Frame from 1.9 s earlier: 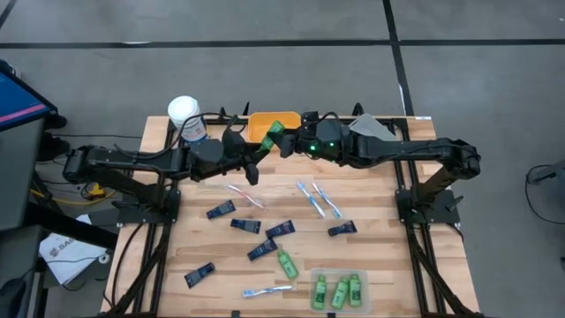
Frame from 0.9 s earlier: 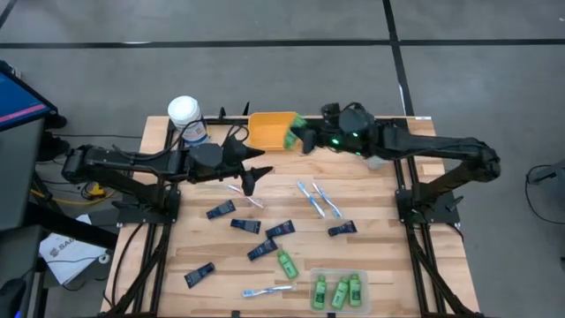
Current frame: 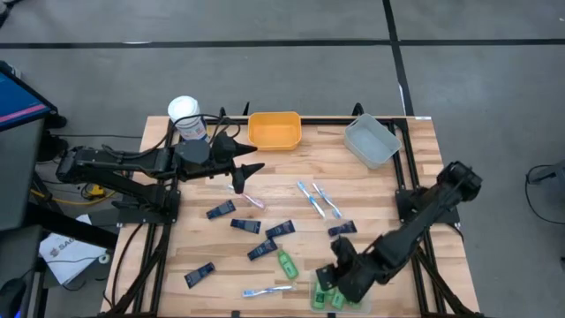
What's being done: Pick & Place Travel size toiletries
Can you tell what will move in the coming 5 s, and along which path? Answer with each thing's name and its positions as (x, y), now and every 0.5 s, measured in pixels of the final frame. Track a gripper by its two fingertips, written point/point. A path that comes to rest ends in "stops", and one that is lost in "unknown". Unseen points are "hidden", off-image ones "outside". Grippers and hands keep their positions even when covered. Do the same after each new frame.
robot's left gripper: (257, 149)/(264, 163) (258, 149)/(264, 165) (258, 149)/(264, 165) (262, 157)/(265, 175) (279, 209)/(270, 226) (285, 241)/(273, 254) (288, 251)/(276, 263) (287, 249)/(277, 260) (284, 252)/(281, 256) (286, 250)/(284, 253) (289, 254)/(276, 264)
robot's right gripper: (324, 276)/(329, 274) (328, 282)/(334, 281) (331, 282)/(338, 282) (328, 281)/(340, 280) (324, 289)/(335, 286) (326, 299)/(336, 296) (327, 303)/(336, 299) (326, 304)/(334, 300) (325, 303)/(333, 300) (324, 301)/(331, 298) (322, 301)/(328, 298)

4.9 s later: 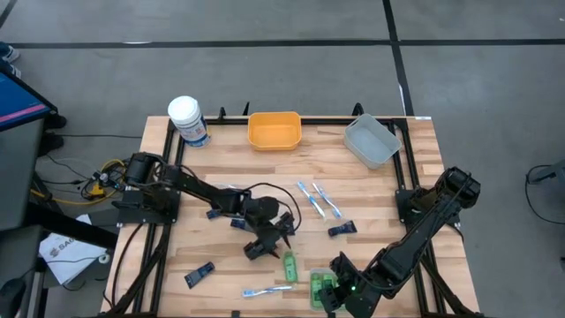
green bottle: (290, 267) (290, 267) (290, 267) (290, 267) (290, 267) (291, 262) (289, 247) (270, 216) (260, 205) stops
robot's left gripper: (289, 251)/(279, 260) (290, 259)/(276, 269) (297, 263)/(284, 273) (297, 266)/(284, 274) (294, 265)/(283, 273) (293, 264)/(285, 271) (293, 243)/(288, 253) (270, 210)/(268, 221) (260, 200)/(259, 211) (260, 198)/(259, 209) (260, 194)/(260, 205)
robot's right gripper: (322, 300)/(328, 297) (321, 302)/(328, 299) (320, 304)/(326, 301) (319, 305)/(325, 302) (319, 305)/(325, 303) (319, 306)/(325, 302) (312, 294)/(317, 290) (290, 254)/(301, 246) (266, 215)/(276, 210) (261, 201)/(271, 198) (260, 201)/(268, 198)

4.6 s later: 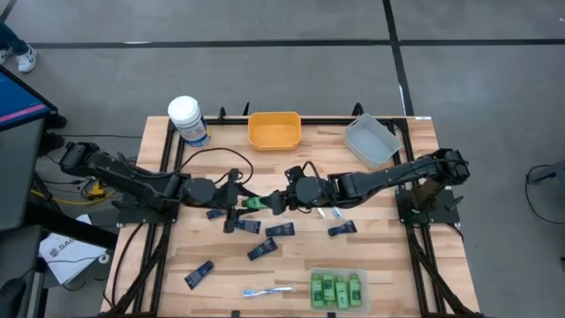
green bottle: (258, 203) (258, 202) (258, 200) (273, 215) (309, 253) (344, 292) (341, 292) stops
robot's right gripper: (260, 199)/(270, 196) (260, 201)/(267, 199) (262, 201)/(266, 200) (263, 204)/(267, 202) (316, 235)/(321, 232) (360, 296)/(365, 291) (353, 290)/(358, 285) (353, 290)/(358, 284) (352, 293)/(356, 288) stops

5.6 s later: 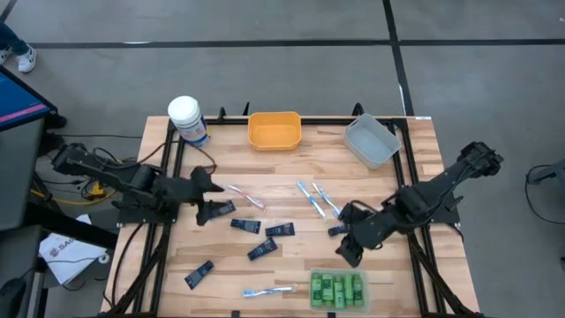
dark blue tube: (221, 209) (221, 209) (223, 207) (229, 199) (234, 192) (245, 159) (253, 125) (259, 116) (256, 110) stops
robot's left gripper: (223, 191)/(226, 204) (216, 197)/(221, 211) (213, 203)/(219, 217) (213, 208)/(217, 219) (217, 212)/(220, 217) (241, 161)/(245, 165) (252, 131)/(255, 134) (257, 122)/(261, 125) stops
robot's right gripper: (337, 252)/(342, 243) (333, 236)/(339, 228) (334, 237)/(339, 228) (334, 237)/(339, 228) (331, 230)/(335, 221) (326, 179)/(332, 171) (313, 141)/(320, 137) (277, 114)/(285, 114) (257, 109)/(264, 107) (259, 106)/(265, 105) (261, 108)/(261, 108)

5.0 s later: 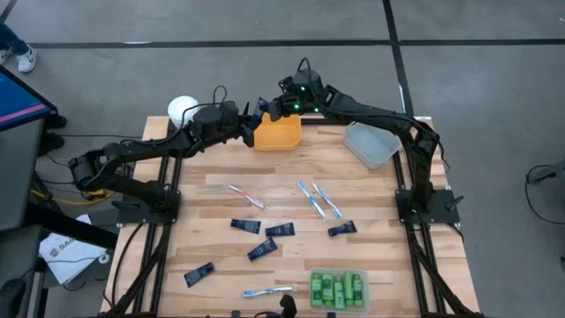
dark blue tube: (260, 110) (317, 118) (359, 128) (377, 145) (374, 148) (366, 150) stops
robot's left gripper: (258, 118)/(262, 122) (257, 125)/(265, 134) (248, 122)/(256, 131) (246, 134)/(254, 143) (247, 165)/(251, 174) (240, 194)/(240, 209) (233, 205)/(233, 220) (234, 210)/(233, 225) (239, 215)/(239, 230) (240, 217)/(239, 230) (241, 221)/(242, 228)
robot's right gripper: (261, 108)/(261, 108) (302, 92)/(302, 92) (373, 127)/(373, 127) (377, 137)/(377, 137) (372, 143)/(374, 141) (367, 144)/(376, 136) (370, 136)/(380, 129) (370, 135)/(380, 129) (370, 136)/(380, 129) (367, 139)/(376, 132) (353, 137)/(362, 130)

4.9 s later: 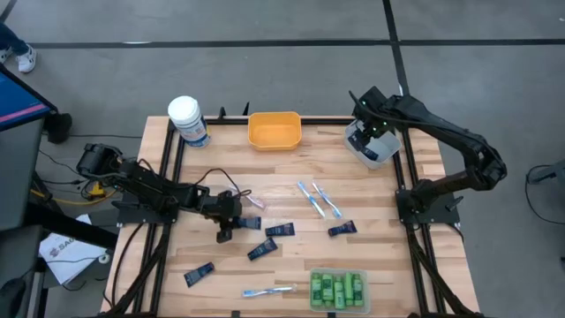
dark blue tube: (247, 223) (252, 200) (240, 149) (229, 119) (225, 111) (223, 110) (222, 109) (221, 108) (223, 109) stops
robot's left gripper: (240, 221)/(240, 228) (245, 206)/(247, 212) (241, 155)/(243, 157) (230, 124)/(228, 123) (229, 122)/(227, 120) (227, 119)/(224, 118) (226, 119)/(224, 118) (226, 119)/(223, 118) (227, 120)/(223, 119) (234, 126)/(230, 124) (236, 131)/(232, 129)
robot's right gripper: (357, 140)/(366, 133) (334, 131)/(340, 122) (308, 135)/(312, 124) (269, 137)/(273, 118) (237, 140)/(241, 116) (228, 129)/(235, 105) (228, 133)/(233, 106) (227, 125)/(235, 97) (225, 131)/(231, 102) (225, 125)/(232, 97) (227, 125)/(232, 101)

